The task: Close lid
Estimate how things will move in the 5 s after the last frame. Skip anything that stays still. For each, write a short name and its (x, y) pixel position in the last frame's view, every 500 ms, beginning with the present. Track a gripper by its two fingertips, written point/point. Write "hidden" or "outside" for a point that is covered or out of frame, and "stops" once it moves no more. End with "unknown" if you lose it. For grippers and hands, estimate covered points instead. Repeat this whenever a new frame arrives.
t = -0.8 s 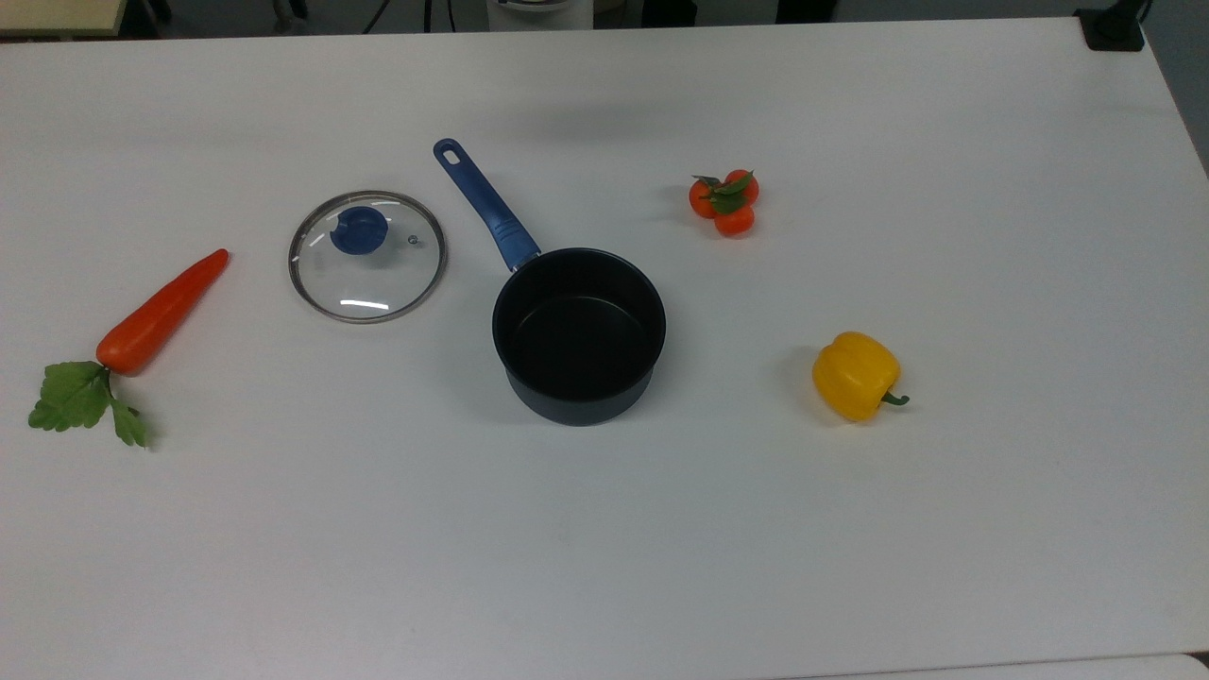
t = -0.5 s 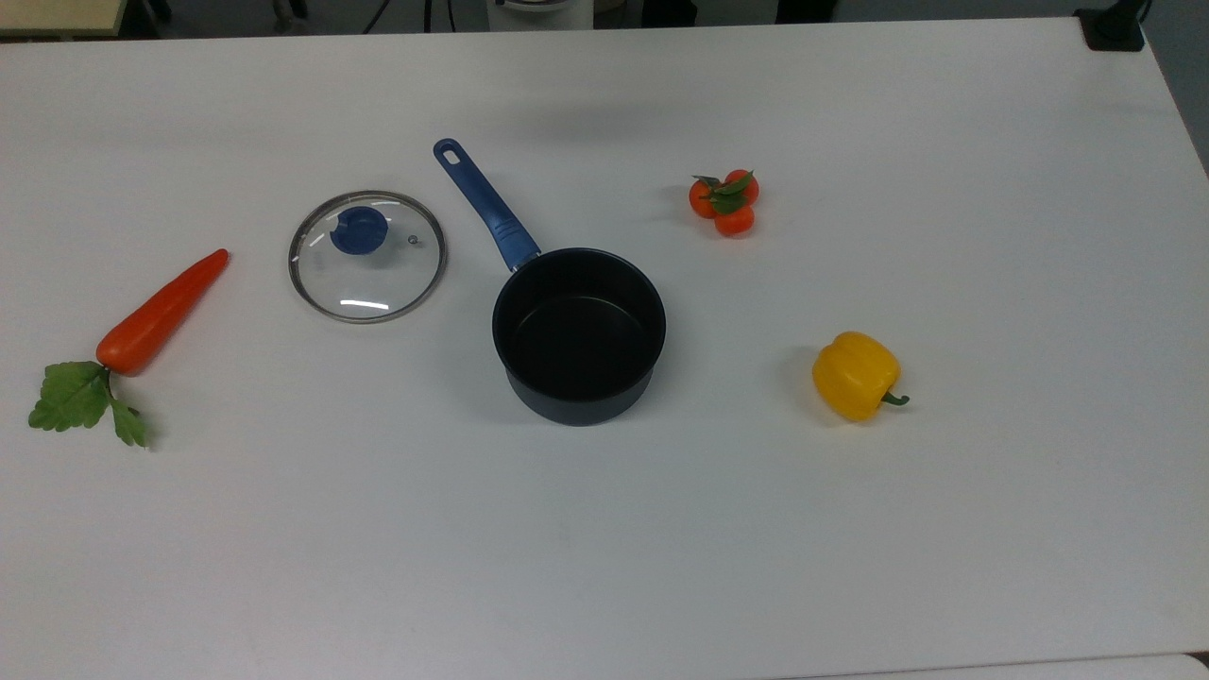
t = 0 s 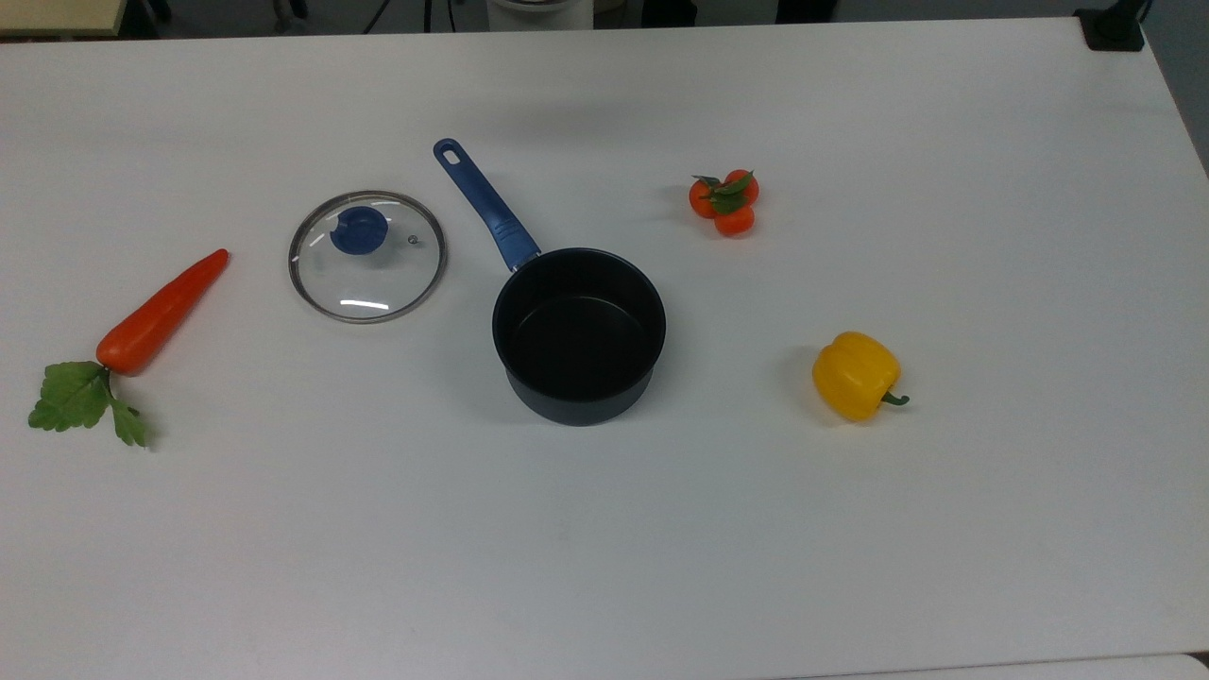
glass lid with blue knob: (366, 255) (366, 255) (366, 255) (366, 255) (366, 255) (366, 255) (368, 253) (355, 236) (418, 245) (522, 280) (569, 311)
gripper: outside (284, 42)/(377, 66) (290, 141)/(372, 164) (295, 193)/(372, 215) (312, 221)/(386, 241) (323, 225)/(390, 244) (340, 225)/(389, 240) (314, 195)/(364, 211) (372, 204)/(430, 214) (495, 245)/(557, 246) (537, 283)/(598, 282)

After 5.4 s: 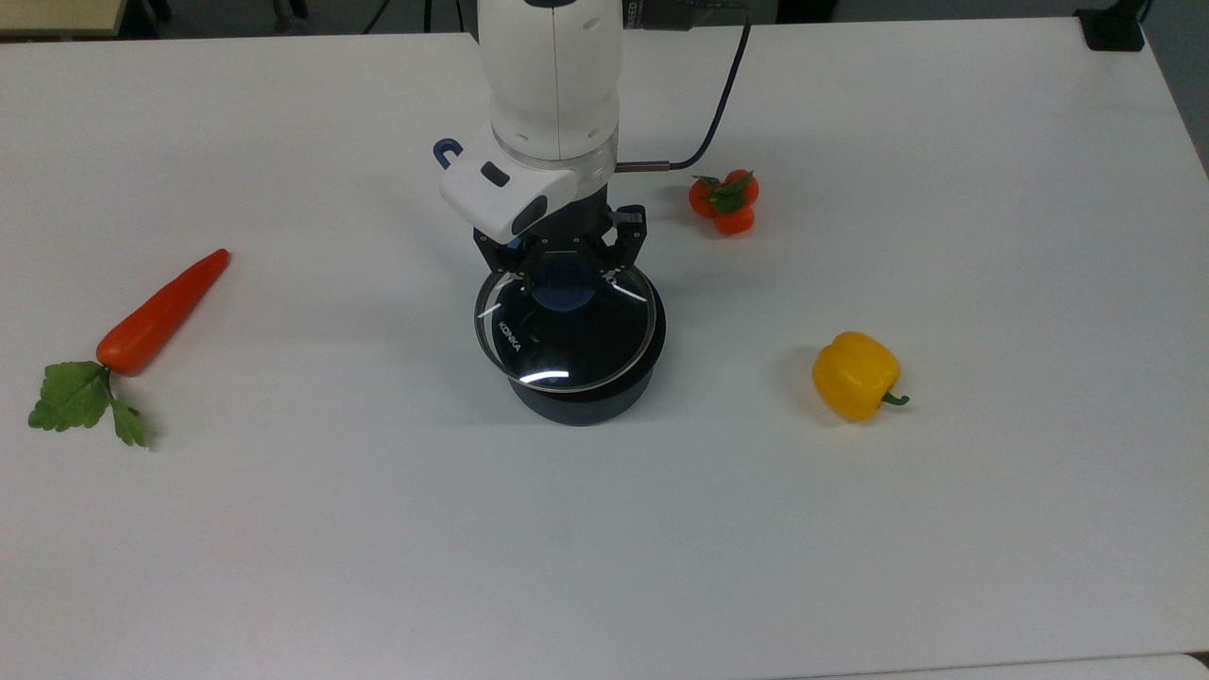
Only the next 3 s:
gripper: (532, 288)/(592, 287) (543, 290)/(602, 288) (543, 292)/(601, 290) (549, 297)/(606, 295) (537, 293)/(625, 289) (507, 261)/(602, 260) (390, 121)/(495, 133)

